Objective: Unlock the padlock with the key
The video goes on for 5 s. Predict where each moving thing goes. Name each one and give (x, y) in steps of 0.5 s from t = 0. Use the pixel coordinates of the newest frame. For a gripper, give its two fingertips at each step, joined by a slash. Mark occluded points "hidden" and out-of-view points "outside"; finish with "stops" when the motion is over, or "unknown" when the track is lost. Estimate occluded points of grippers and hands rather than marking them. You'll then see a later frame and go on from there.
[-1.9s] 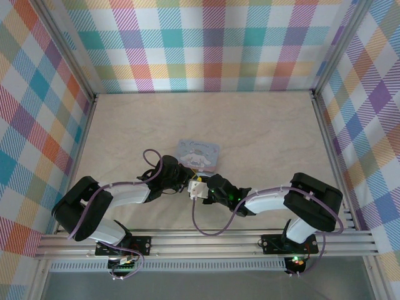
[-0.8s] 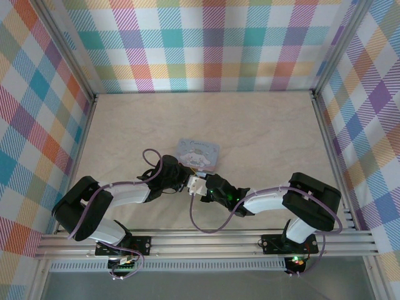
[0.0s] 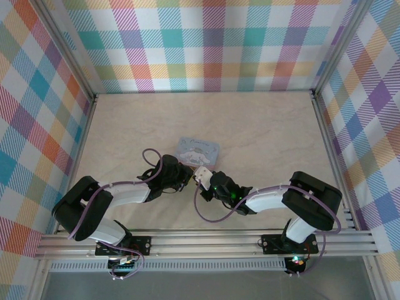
robot's left gripper: (193, 175)/(194, 173) (192, 176)/(195, 171) (180, 176)/(188, 167) (162, 163)/(173, 151) (174, 162)/(186, 152) (175, 162)/(187, 154) (175, 163)/(187, 154) (173, 167)/(185, 158) (171, 170)/(184, 161) (166, 162)/(180, 153) (166, 156)/(179, 148)
robot's right gripper: (198, 179)/(198, 179) (201, 178)/(201, 178) (204, 178)/(205, 177) (210, 180)/(210, 180) (210, 181)/(212, 180) (210, 175)/(216, 172) (210, 167)/(216, 165) (209, 159)/(215, 156) (212, 159)/(218, 157) (221, 162)/(235, 156) (223, 164)/(239, 158)

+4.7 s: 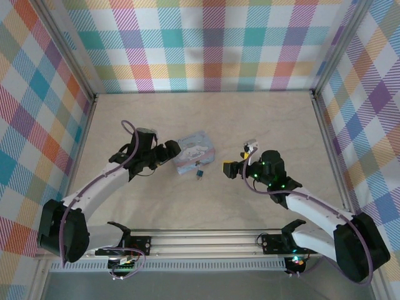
robot's left gripper: (164, 158)/(178, 150) (171, 154)/(184, 146) (183, 149)/(194, 142) (189, 149)/(201, 142) (191, 149)/(203, 142) stops
robot's right gripper: (224, 162)/(240, 154) (220, 169)/(234, 164) (213, 175)/(225, 171) (210, 177)/(222, 174) (209, 176)/(221, 172) (206, 175)/(216, 171) (199, 170)/(207, 168) (196, 168)/(202, 166) (196, 169)/(201, 167) (198, 168)/(200, 167) (200, 167)/(200, 167)

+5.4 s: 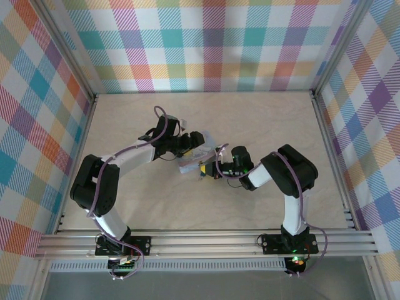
light blue cartoon tin box: (195, 152) (195, 152) (193, 151) (192, 151) (189, 151) (186, 150) stops
small blue padlock: (202, 172) (203, 171) (204, 167) (206, 163) (214, 162) (224, 172) (227, 191) (227, 200) stops
small silver key: (201, 178) (201, 178) (202, 174) (205, 168) (212, 167) (223, 178) (227, 197) (227, 206) stops
robot's left gripper: (193, 149)/(204, 143) (192, 150)/(204, 144) (192, 150)/(204, 144) (192, 150)/(204, 144) (188, 149)/(199, 143) (184, 145)/(197, 138) (165, 147)/(179, 139) (150, 167)/(166, 158) (149, 169)/(165, 160) (145, 167)/(162, 158) (128, 159)/(149, 149)
robot's right gripper: (202, 168)/(202, 168) (203, 166)/(204, 166) (205, 162)/(205, 162) (208, 158)/(208, 158) (216, 157)/(216, 157) (224, 168)/(224, 168) (226, 189)/(227, 189) (227, 197)/(227, 197) (223, 197)/(225, 197) (225, 189)/(231, 188) (237, 162)/(258, 160)

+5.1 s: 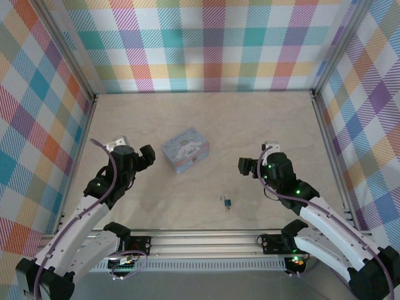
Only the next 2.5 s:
robot's left gripper: (125, 158)/(147, 149) (117, 152)/(140, 145) (120, 152)/(142, 147) (125, 152)/(146, 148) (120, 152)/(142, 148) (124, 148)/(144, 145)
robot's right gripper: (243, 158)/(264, 158) (268, 154)/(290, 157) (262, 149)/(282, 149) (261, 145)/(282, 144) stops

